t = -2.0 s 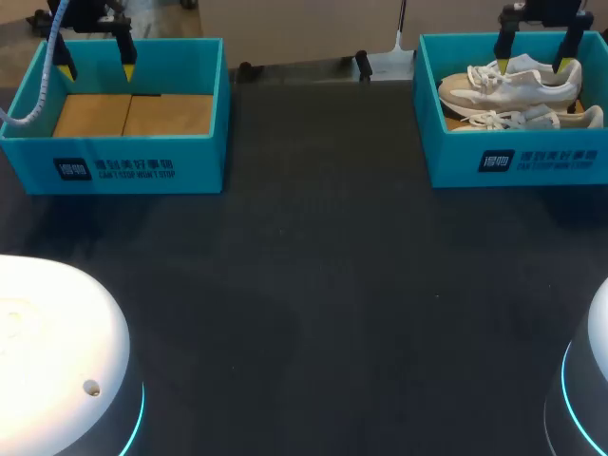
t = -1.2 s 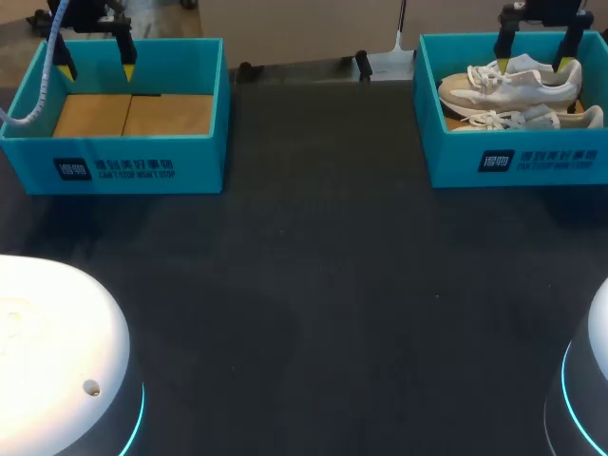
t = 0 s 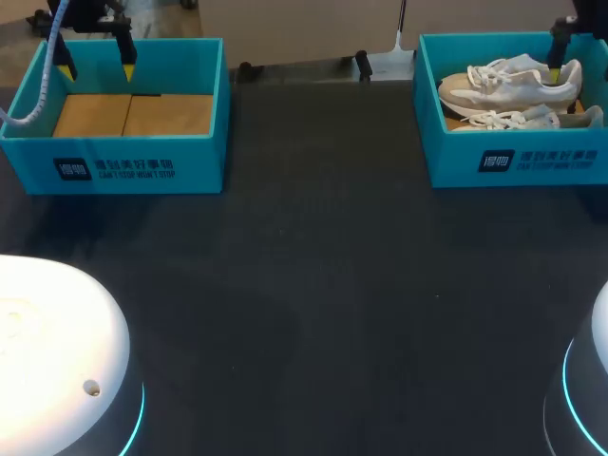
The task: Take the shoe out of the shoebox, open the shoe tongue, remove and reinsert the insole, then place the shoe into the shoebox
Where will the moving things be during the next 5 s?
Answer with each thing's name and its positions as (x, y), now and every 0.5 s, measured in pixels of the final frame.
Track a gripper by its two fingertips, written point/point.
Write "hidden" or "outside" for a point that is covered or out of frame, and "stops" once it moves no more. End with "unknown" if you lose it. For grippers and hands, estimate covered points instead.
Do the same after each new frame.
white sneaker: (524, 136) (524, 136) (524, 136) (524, 136) (524, 136) (524, 136) (524, 136) (524, 136) (525, 133) (527, 123) (531, 103)
robot's right gripper: (555, 81)/(604, 80) (570, 98)/outside (574, 110)/outside (574, 121)/outside (578, 128)/outside (573, 134)/outside (572, 142)/(606, 140) (576, 146)/(599, 146) (586, 146)/(594, 146) (594, 138)/(601, 139) (603, 115)/outside

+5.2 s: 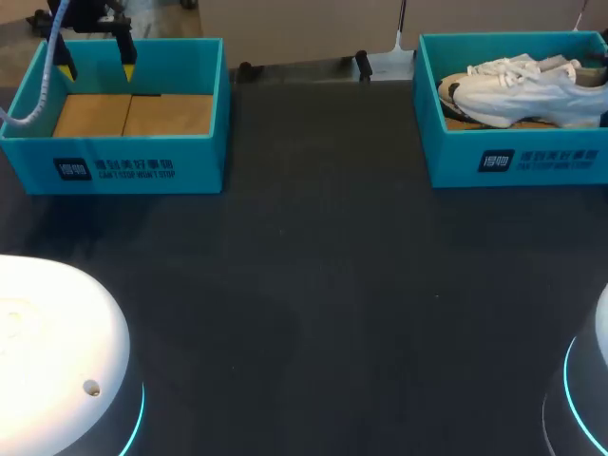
white sneaker: (533, 95) (554, 71) (556, 45) (539, 41) (500, 73) (474, 100) (441, 145) (404, 196) (378, 223) (334, 260) (297, 292)
robot's right gripper: outside outside outside outside (586, 85)/(597, 85) (578, 101)/(589, 102) (538, 151)/(549, 151) (495, 206)/(505, 207) (489, 212)/(498, 213) (416, 277)/(425, 277) (398, 280)/(407, 280)

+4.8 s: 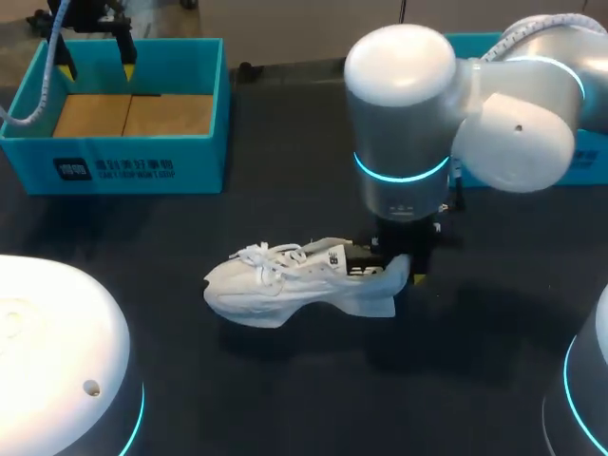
white sneaker: (306, 284) (284, 304) (274, 318) (274, 325) (277, 330) stops
robot's right gripper: (403, 280)/(413, 280) (379, 293)/(388, 293) (365, 309)/(374, 308) (371, 312)/(380, 311) (369, 316)/(378, 315) (360, 317)/(375, 316) (341, 316)/(382, 314) (332, 293)/(387, 285) (357, 284)/(406, 270) (389, 282)/(423, 261) (417, 303)/(421, 275)

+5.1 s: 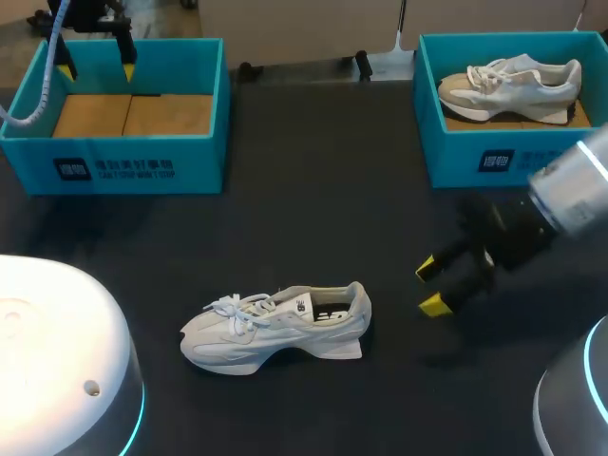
robot's right gripper: (423, 311)/(421, 280) (434, 320)/(423, 280) (424, 331)/(419, 288) (421, 341)/(418, 296) (403, 340)/(400, 296) (382, 345)/(379, 300) (363, 345)/(358, 300) (353, 344)/(348, 299) (340, 348)/(336, 303) (331, 348)/(328, 303) (329, 343)/(327, 305)

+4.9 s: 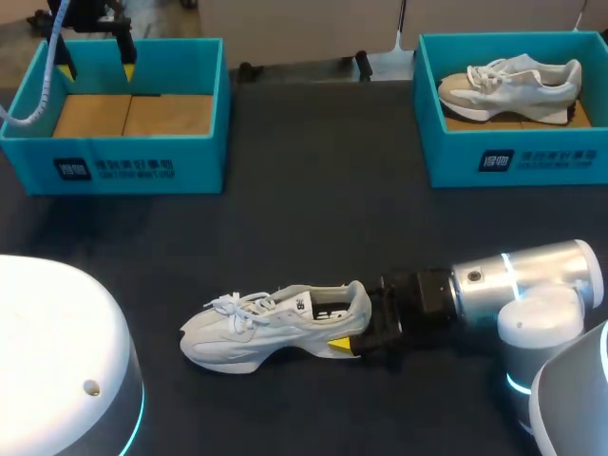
white sneaker: (275, 329) (279, 318) (281, 315) stops
robot's left gripper: (78, 78)/(127, 77) (78, 78)/(127, 77) (78, 78)/(127, 77) (89, 82)/(138, 81) (123, 112)/(176, 112) (129, 127)/(182, 130) (174, 192)/(229, 199) (178, 199)/(233, 206) (220, 224)/(275, 237) (248, 236)/(302, 250) (256, 259)/(310, 272)
robot's right gripper: (329, 344)/(327, 306) (330, 336)/(331, 299) (333, 332)/(335, 295) stops

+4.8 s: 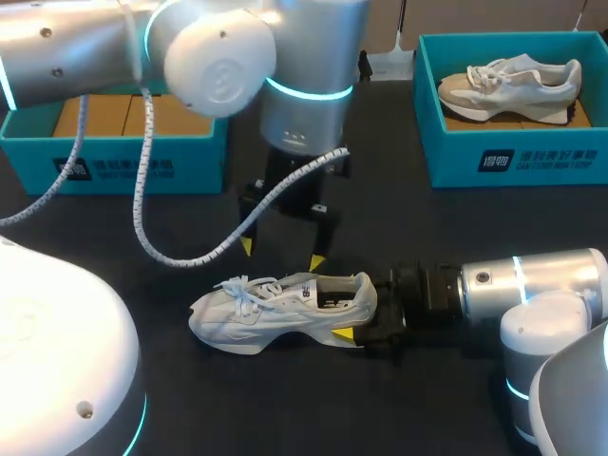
robot's left gripper: (254, 250)/(308, 263) (265, 267)/(319, 281) (270, 273)/(322, 286) (275, 278)/(325, 294) (269, 281)/(318, 299) (267, 284)/(305, 298) (272, 286)/(293, 293) (275, 283)/(286, 285) (266, 282)/(269, 282) (229, 286)/(232, 286) (216, 297)/(219, 297)

